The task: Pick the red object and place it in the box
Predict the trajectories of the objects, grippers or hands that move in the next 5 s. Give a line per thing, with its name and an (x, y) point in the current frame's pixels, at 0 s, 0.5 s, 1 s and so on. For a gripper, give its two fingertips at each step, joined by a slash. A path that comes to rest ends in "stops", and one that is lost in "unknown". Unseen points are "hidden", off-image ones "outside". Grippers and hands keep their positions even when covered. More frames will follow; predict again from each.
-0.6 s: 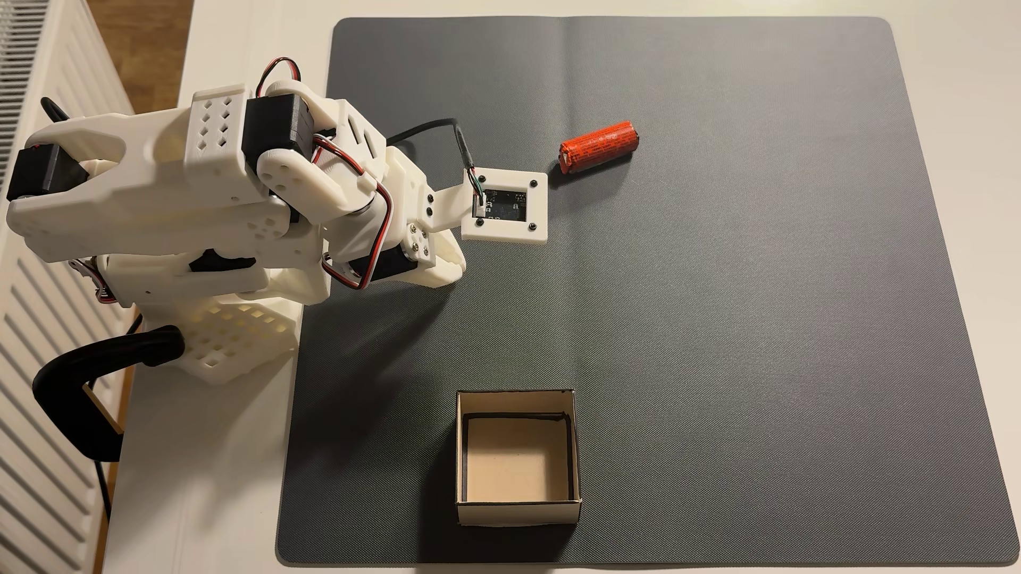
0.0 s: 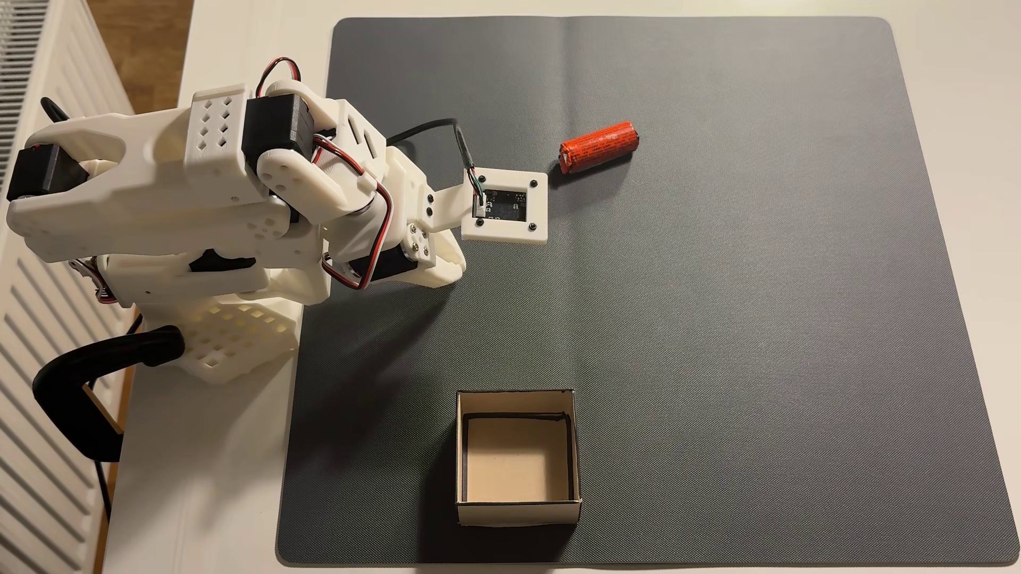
red cylindrical battery: (598, 148) (598, 148) (598, 148) (598, 148) (598, 148) (598, 148) (598, 148) (598, 148) (597, 147) (591, 156) (582, 172)
gripper: (488, 281)/(488, 281) (488, 281)/(488, 281) (488, 281)/(488, 281) (501, 263)/(501, 263) (529, 174)/(529, 174) (615, 127)/(614, 127) (639, 126)/(592, 142) (627, 132)/(580, 149) (627, 144)/(591, 155) (624, 138)/(608, 143) (640, 155)/(624, 162)

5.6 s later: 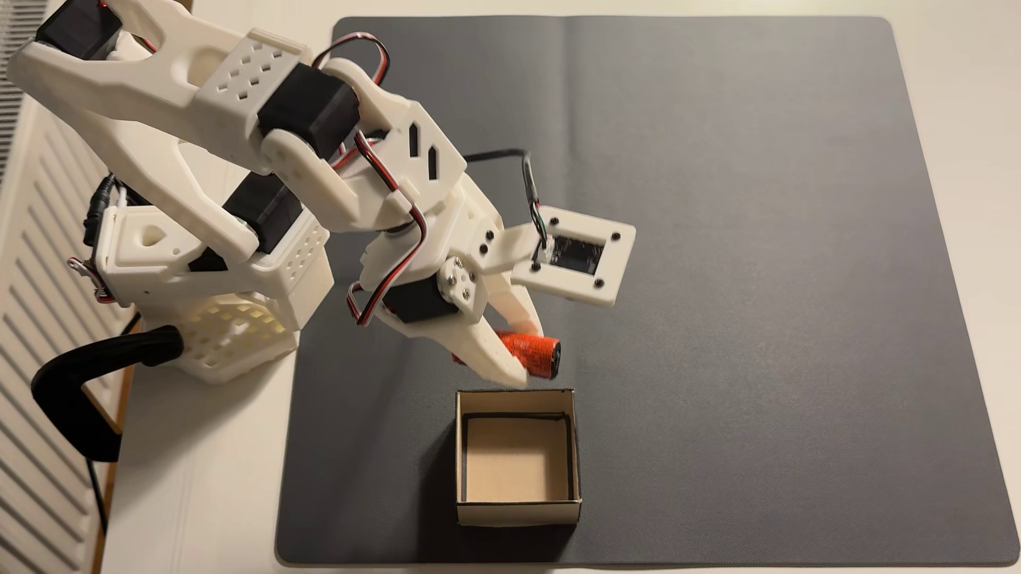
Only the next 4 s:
red cylindrical battery: (510, 352) (507, 391) (509, 392) (512, 402) (515, 412) stops
gripper: (559, 372)/(543, 372) (554, 411)/(539, 411) (556, 413)/(538, 413) (570, 391)/(541, 393) (590, 227)/(589, 227) (546, 238)/(546, 238) (507, 280)/(507, 280) (488, 286)/(488, 286) (488, 286)/(488, 286)

